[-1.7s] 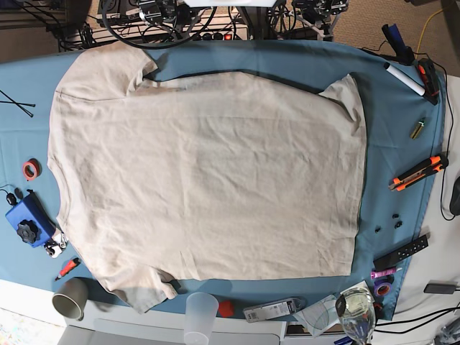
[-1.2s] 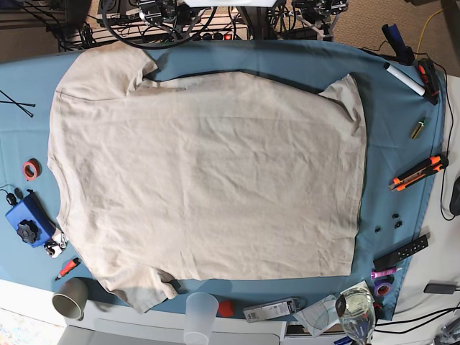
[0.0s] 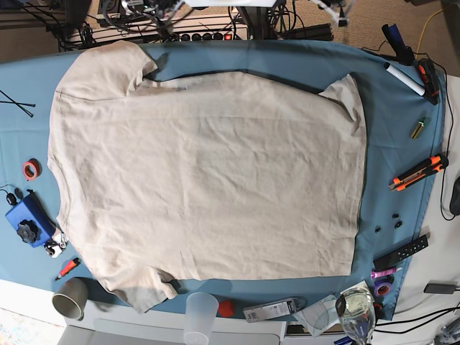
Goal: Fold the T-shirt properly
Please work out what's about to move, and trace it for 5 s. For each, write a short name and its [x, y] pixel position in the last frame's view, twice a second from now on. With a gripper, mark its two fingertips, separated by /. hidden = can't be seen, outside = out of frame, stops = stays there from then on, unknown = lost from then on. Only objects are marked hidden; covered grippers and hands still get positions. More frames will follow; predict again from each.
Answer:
robot's left gripper: [320, 9]/[320, 9] outside outside [365, 20]/[364, 20] [367, 29]/[367, 29] stops
robot's right gripper: outside outside outside [97, 35]/[97, 35] [95, 46]/[73, 53] [87, 41]/[65, 47] [105, 28]/[86, 32] [103, 36]/[86, 37] [104, 43]/[88, 45] [103, 44]/[103, 44] [66, 55]/[66, 55]

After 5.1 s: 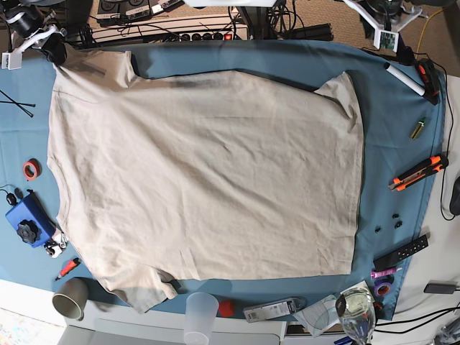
beige T-shirt: [201, 176] [201, 176] [201, 176] [201, 176] [202, 172] [207, 163] [211, 154] [213, 151] [212, 153] [212, 158] [211, 165]
robot's left gripper: [370, 38]/[369, 38] [382, 83]/[366, 82] [362, 100]/[343, 100] [349, 90]/[332, 91] [332, 90]/[330, 90] [350, 89]/[349, 89] [374, 68]/[372, 68] [376, 67]/[374, 67] [376, 73]/[375, 73] [382, 91]/[381, 91] [385, 99]/[384, 99]
robot's right gripper: [67, 54]/[66, 54] [67, 54]/[66, 54] [67, 53]/[67, 53] [68, 53]/[67, 53] [68, 53]/[67, 53] [57, 65]/[56, 65] [52, 45]/[52, 45] [52, 48]/[52, 48] [55, 54]/[55, 54] [72, 71]/[71, 71] [64, 82]/[64, 82]

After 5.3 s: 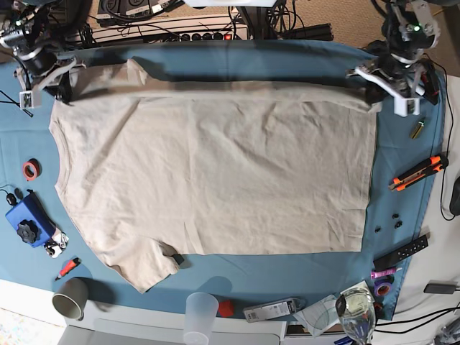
beige T-shirt: [211, 167] [209, 173] [209, 177] [208, 179] [208, 181] [208, 182] stops
robot's left gripper: [372, 103]/[371, 103] [369, 122]/[368, 122] [369, 134]/[367, 134] [367, 151]/[366, 151] [359, 170]/[358, 170] [361, 173]/[359, 173] [361, 175]/[360, 175] [362, 177]/[360, 177] [369, 182]/[356, 181] [378, 171]/[362, 171] [383, 160]/[361, 162]
robot's right gripper: [70, 92]/[70, 92] [57, 112]/[57, 112] [59, 114]/[58, 114] [67, 141]/[66, 141] [67, 154]/[66, 154] [74, 157]/[73, 157] [72, 165]/[72, 165] [74, 170]/[74, 170] [74, 181]/[67, 181] [64, 187]/[57, 186] [56, 189]/[46, 188]

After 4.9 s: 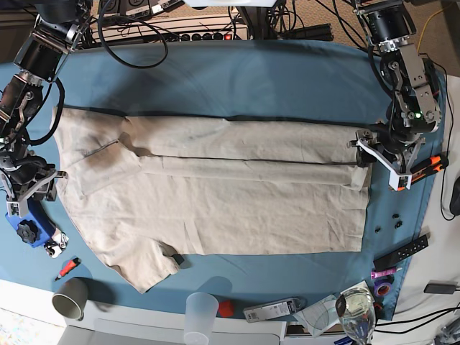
beige T-shirt: [208, 185] [208, 185] [208, 185] [208, 185] [208, 185] [208, 184] [207, 176] [207, 172] stops
robot's left gripper: [381, 165]/[359, 167] [380, 152]/[359, 155] [372, 150]/[352, 153] [368, 150]/[348, 153] [367, 150]/[350, 152] [358, 146]/[356, 146] [357, 125]/[356, 125] stops
robot's right gripper: [56, 191]/[45, 191] [39, 174]/[29, 171] [44, 143]/[35, 139] [68, 124]/[60, 120] [66, 122]/[64, 121] [66, 122]/[65, 121] [56, 102]/[55, 101] [53, 109]/[52, 108] [55, 105]/[44, 102] [53, 110]/[43, 107] [60, 108]/[50, 105]

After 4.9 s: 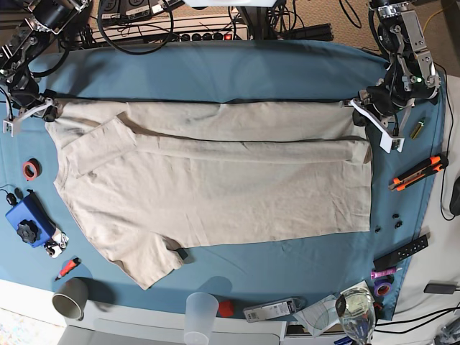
beige T-shirt: [207, 172] [207, 172] [205, 169] [208, 146] [209, 138] stops
robot's left gripper: [358, 124]/[357, 124] [359, 124]/[357, 124] [358, 123]/[357, 123] [366, 96]/[365, 96] [379, 87]/[377, 87] [386, 89]/[373, 89] [394, 105]/[380, 105] [393, 122]/[379, 121] [388, 123]/[373, 120] stops
robot's right gripper: [59, 107]/[50, 104] [63, 103]/[61, 102] [58, 97]/[57, 97] [52, 71]/[51, 70] [53, 68]/[51, 67] [53, 68]/[46, 65] [27, 89]/[20, 86] [21, 160]/[14, 157] [59, 208]/[51, 206] [91, 185]/[83, 184] [86, 173]/[85, 173]

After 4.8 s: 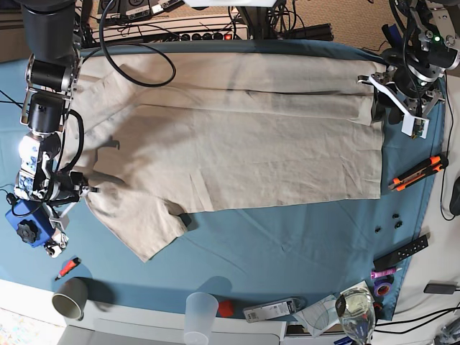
robot's left gripper: [388, 124]/[373, 121] [388, 124]/[373, 121] [388, 124]/[373, 121] [388, 124]/[373, 121] [388, 124]/[373, 121] [388, 124]/[373, 121] [388, 125]/[373, 123] [387, 158]/[368, 154] [376, 191]/[359, 190] [367, 188]/[364, 187] [366, 184]/[365, 184]
robot's right gripper: [87, 176]/[86, 176] [82, 184]/[81, 184] [101, 133]/[100, 134] [98, 129]/[93, 131] [89, 172]/[80, 174] [74, 218]/[66, 216] [115, 203]/[108, 202] [121, 201]/[113, 200] [121, 199]/[114, 197] [118, 198]/[117, 197] [114, 198]/[114, 198]

